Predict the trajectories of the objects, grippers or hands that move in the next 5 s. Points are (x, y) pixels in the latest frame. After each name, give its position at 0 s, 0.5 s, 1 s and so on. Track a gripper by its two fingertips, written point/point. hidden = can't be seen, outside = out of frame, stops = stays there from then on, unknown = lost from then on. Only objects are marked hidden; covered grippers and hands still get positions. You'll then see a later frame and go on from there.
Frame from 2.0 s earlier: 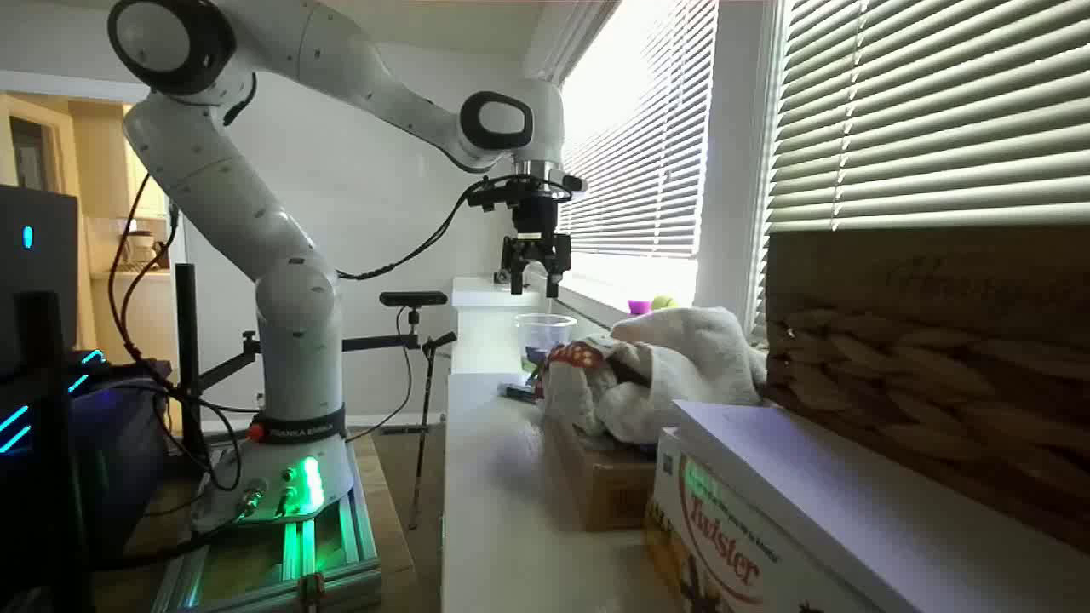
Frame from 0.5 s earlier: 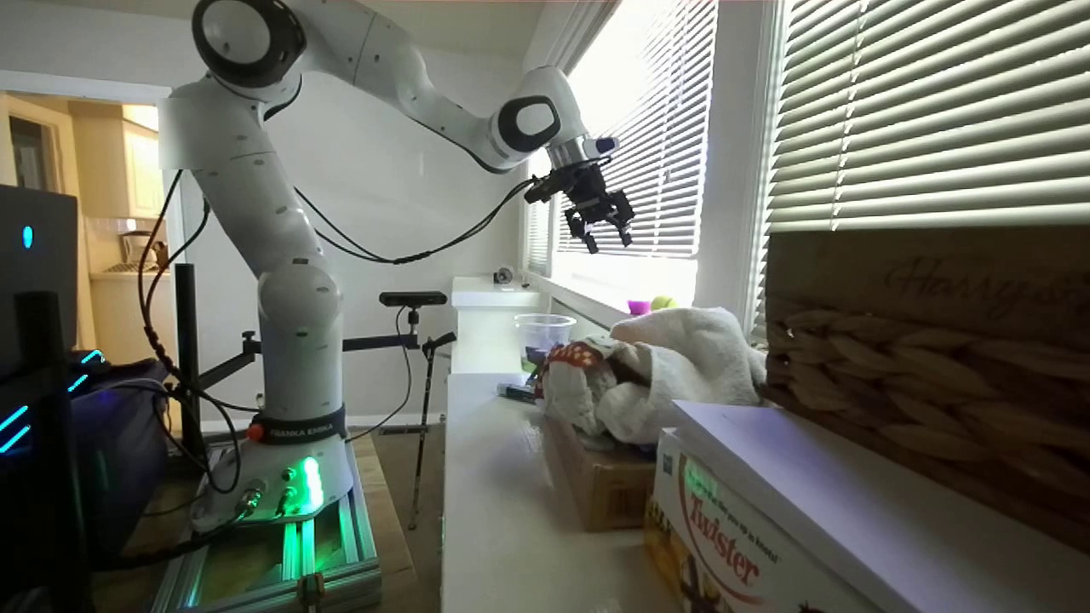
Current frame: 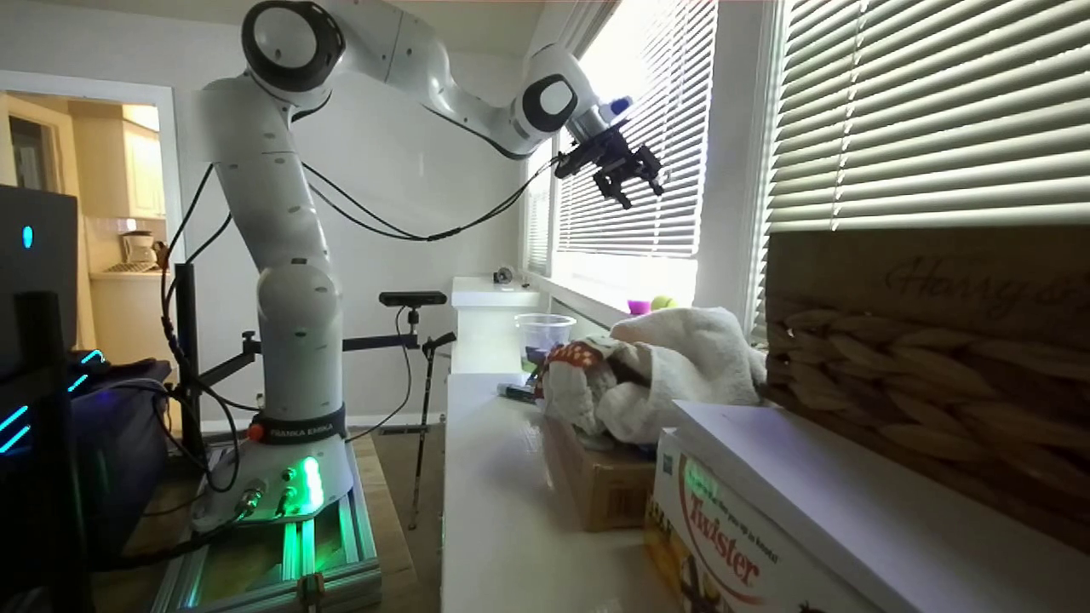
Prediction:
gripper: (660, 194)/(630, 207) (675, 166)/(651, 182) (677, 171)/(654, 186) (675, 172)/(652, 187) (674, 174)/(656, 187) (672, 178)/(666, 183) (670, 177)/(667, 180) (667, 180)/(663, 183) (669, 171)/(658, 179) (673, 157)/(650, 176) (676, 154)/(659, 169)

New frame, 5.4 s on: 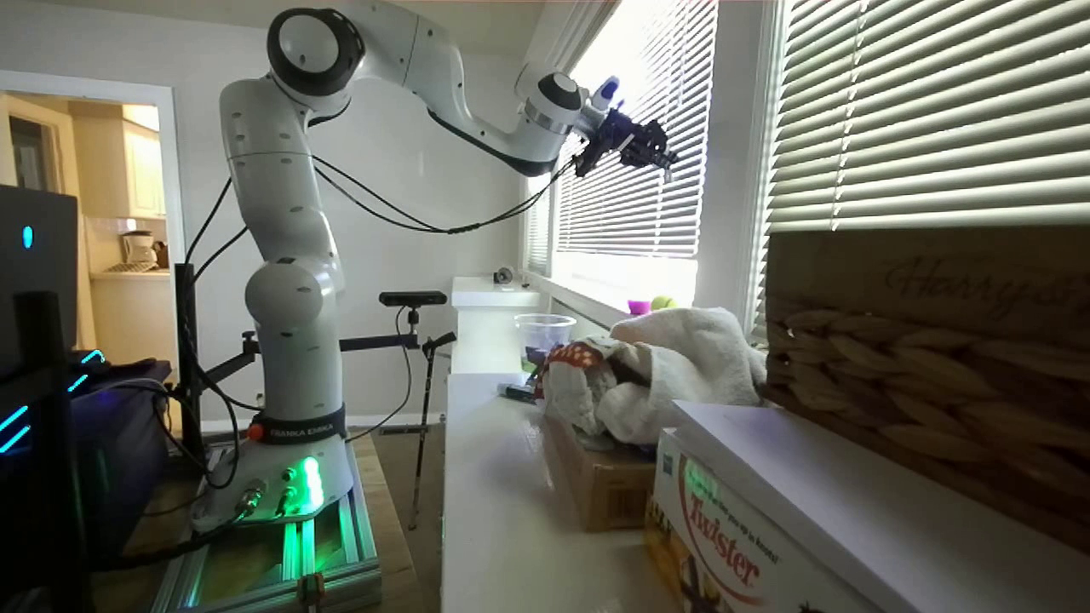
white window blinds: (639, 140) (639, 136) (639, 132) (639, 123) (639, 102) (639, 84) (639, 72) stops
gripper: (675, 159)/(668, 166) (671, 162)/(671, 163) (654, 169)/(654, 169) (637, 201)/(637, 201) (620, 252)/(620, 252) (603, 293)/(602, 293) (596, 321)/(595, 321) (597, 338)/(597, 338) (586, 367)/(577, 365) (585, 359)/(565, 356) (570, 308)/(549, 309)

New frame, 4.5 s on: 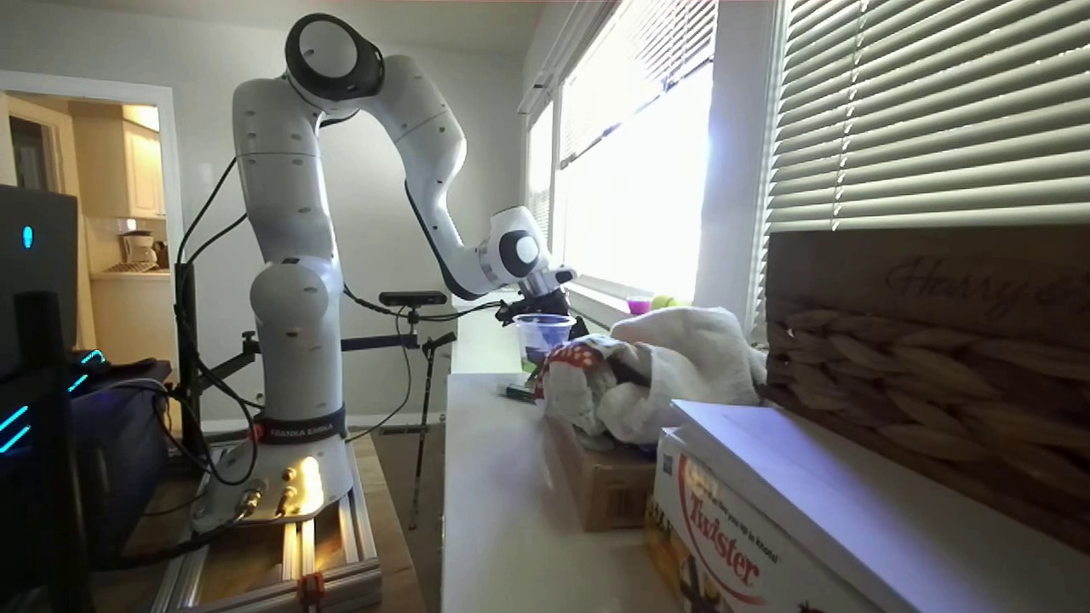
gripper: (585, 361)/(566, 358) (571, 313)/(550, 313) (574, 254)/(556, 260) (580, 257)/(568, 263) (596, 278)/(586, 281) (610, 307)/(600, 305) (613, 325)/(608, 320) (616, 349)/(613, 339) (616, 373)/(615, 360) (619, 384)/(619, 373) (622, 382)/(622, 380)

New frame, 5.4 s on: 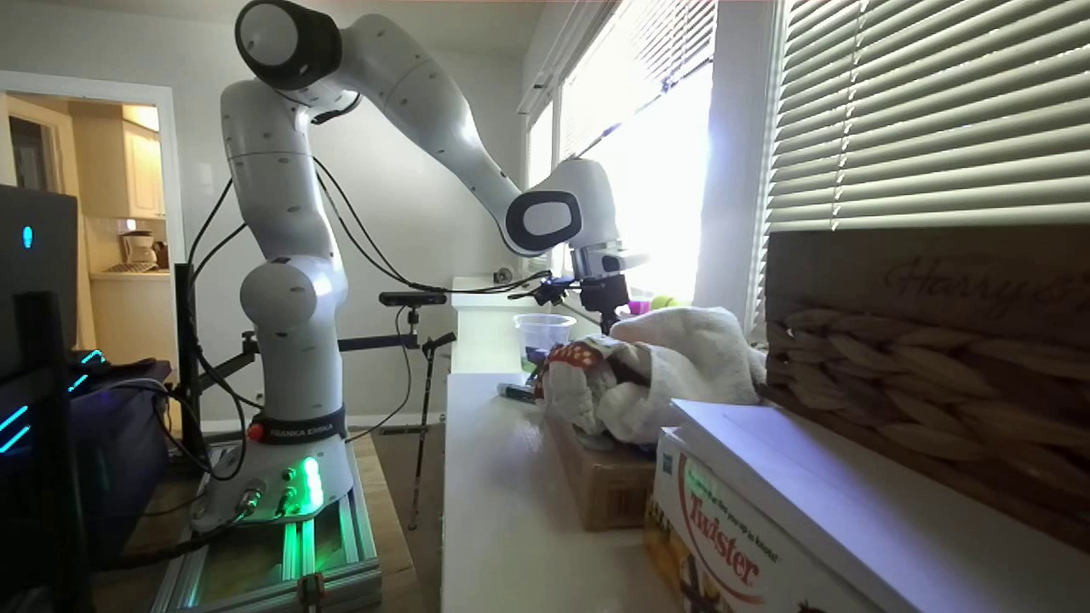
small white cloth: hidden hidden (606, 284) (613, 253) (625, 223) (656, 209) (657, 195) (659, 181) (667, 166) (675, 169) (681, 173)
gripper: (622, 381)/(622, 380) (624, 347)/(624, 347) (593, 280)/(593, 280) (585, 244)/(584, 244) (622, 222)/(621, 222) (655, 210)/(654, 211) (649, 202)/(649, 202) (654, 183)/(653, 184) (663, 167)/(662, 167) (675, 166)/(675, 167) (681, 172)/(680, 172)

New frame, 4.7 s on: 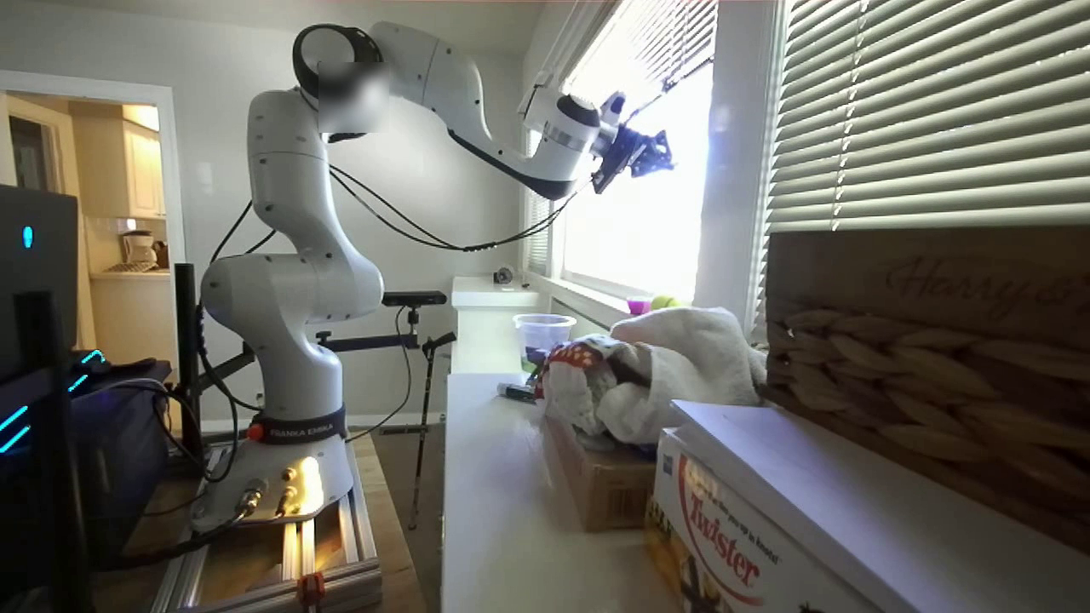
small white cloth: (678, 170) (682, 174) (684, 178) (682, 188) (680, 206) (677, 230) (678, 220) (680, 202) (680, 162) (684, 127) (685, 136)
gripper: (679, 169)/(678, 169) (681, 172)/(680, 173) (685, 179)/(684, 179) (684, 186)/(683, 187) (678, 210)/(677, 210) (678, 233)/(677, 233) (678, 223)/(677, 224) (677, 204)/(676, 205) (678, 163)/(677, 163) (684, 124)/(683, 124) (683, 136)/(683, 137)

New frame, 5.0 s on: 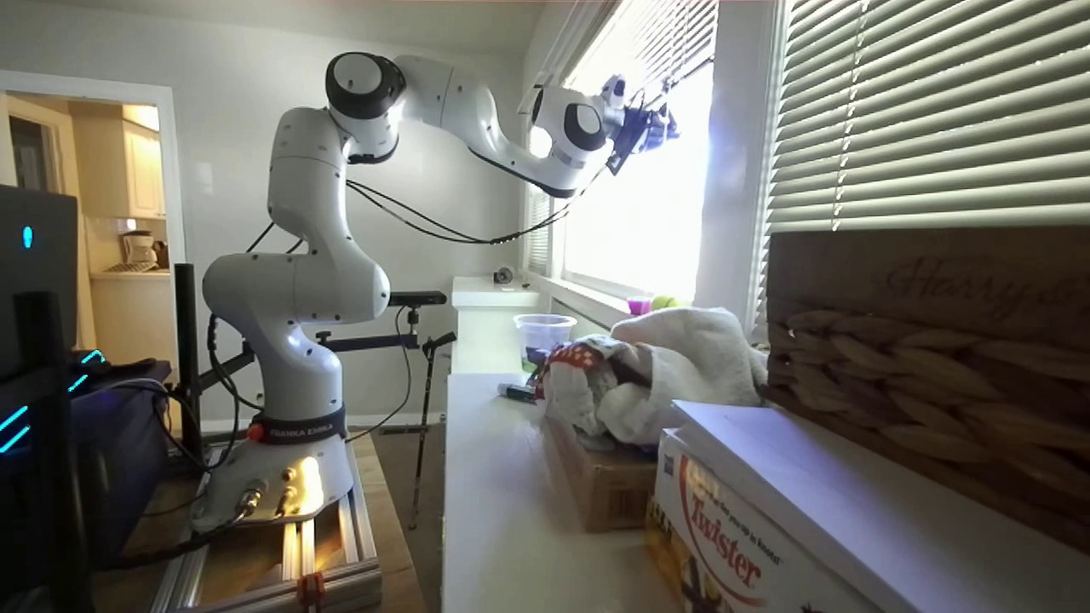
small white cloth: (685, 136) (683, 168) (683, 201) (683, 234) (686, 223) (688, 183) (688, 143) (686, 149) (683, 190) (675, 218) (659, 225)
gripper: (683, 136)/(683, 137) (681, 166)/(681, 166) (681, 219)/(680, 220) (684, 244)/(683, 244) (687, 225)/(686, 226) (688, 185)/(687, 186) (690, 142)/(690, 143) (688, 148)/(688, 149) (685, 191)/(684, 191) (678, 220)/(678, 221) (648, 226)/(647, 227)

